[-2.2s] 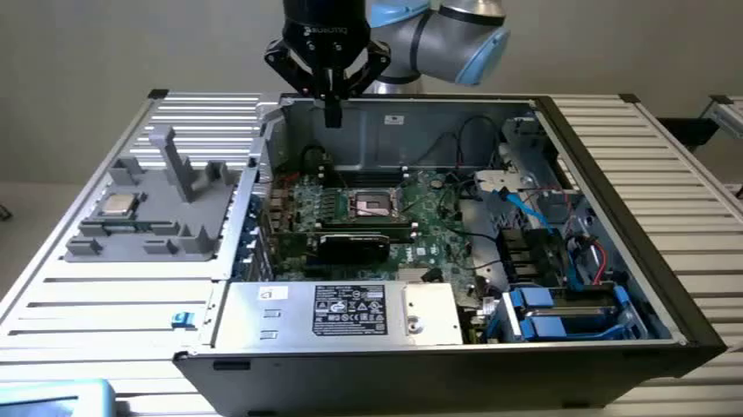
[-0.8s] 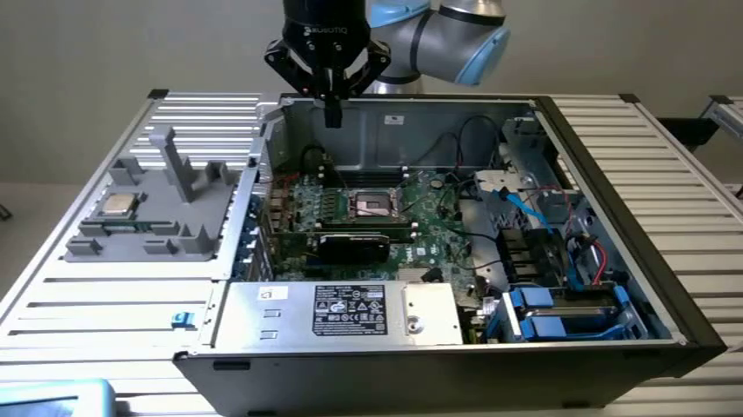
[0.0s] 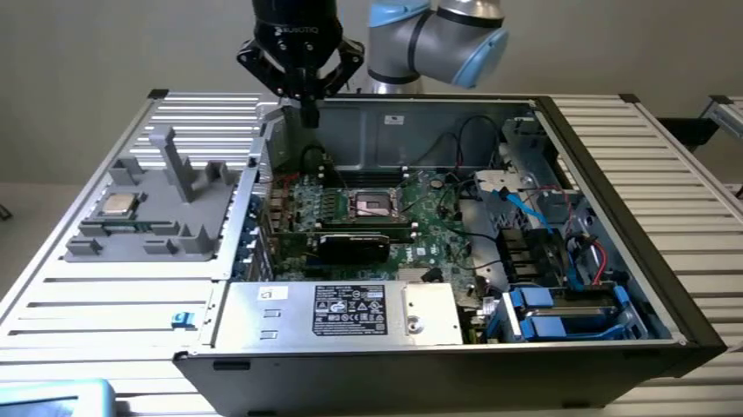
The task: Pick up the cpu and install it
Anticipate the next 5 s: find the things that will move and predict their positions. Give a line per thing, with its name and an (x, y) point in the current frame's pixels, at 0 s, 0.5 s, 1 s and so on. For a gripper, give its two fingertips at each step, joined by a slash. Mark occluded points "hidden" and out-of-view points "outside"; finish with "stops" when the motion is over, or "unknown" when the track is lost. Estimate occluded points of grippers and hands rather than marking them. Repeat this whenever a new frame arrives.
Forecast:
gripper: (310, 124)/(310, 124) (290, 124)/(290, 124) (271, 124)/(270, 124) (251, 125)/(251, 125) (232, 125)/(231, 125) (212, 125)/(211, 125) (192, 126)/(192, 126) (173, 126)/(172, 126) (154, 126)/(153, 126) (135, 127)/(134, 127) (116, 127)/(116, 127)

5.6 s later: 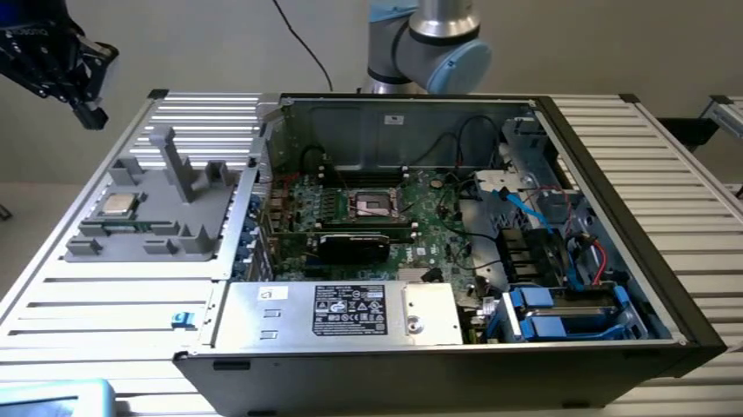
gripper: (98, 126)/(97, 126) (91, 123)/(90, 123) (80, 121)/(80, 121) (68, 119)/(67, 119) (62, 116)/(62, 116) stops

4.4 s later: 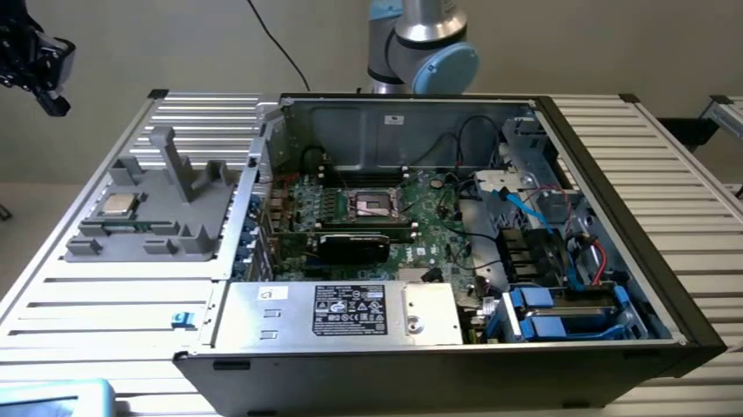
gripper: (62, 113)/(62, 113) (62, 113)/(62, 113) (68, 114)/(56, 113) (75, 113)/(47, 112) (81, 112)/(39, 111) (84, 113)/(36, 113) (85, 117)/(38, 118) (85, 121)/(37, 122) (87, 126)/(39, 127) (90, 132)/(43, 133) (94, 138)/(47, 139)

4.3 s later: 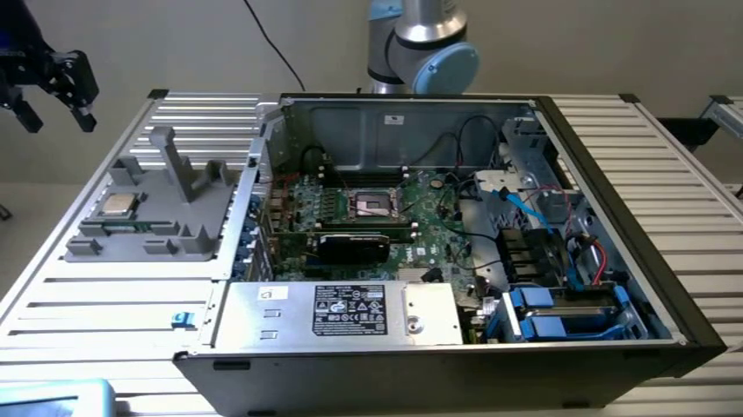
gripper: (89, 130)/(42, 130) (92, 136)/(46, 136) (97, 142)/(51, 142) (98, 143)/(52, 144) (100, 146)/(54, 147) (103, 152)/(58, 153) (108, 157)/(64, 158) (112, 162)/(68, 163) (114, 167)/(72, 167) (117, 171)/(75, 172) (120, 176)/(78, 177)

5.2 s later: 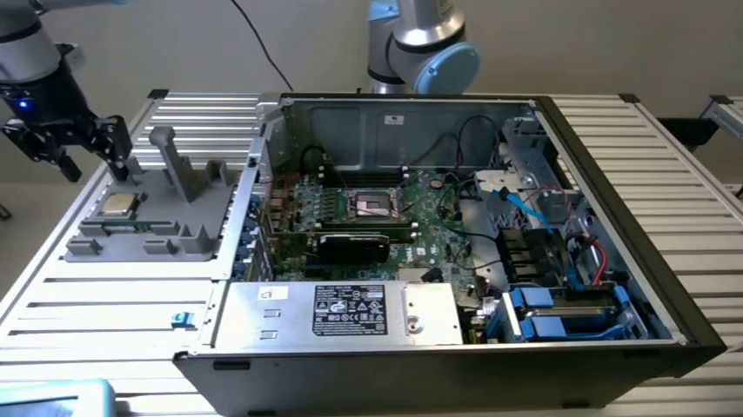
gripper: (121, 178)/(79, 178) (124, 181)/(83, 182) (126, 186)/(85, 186) (127, 190)/(87, 190) (127, 191)/(87, 192) (128, 193)/(89, 194) (131, 197)/(92, 197) (133, 200)/(94, 201) stops

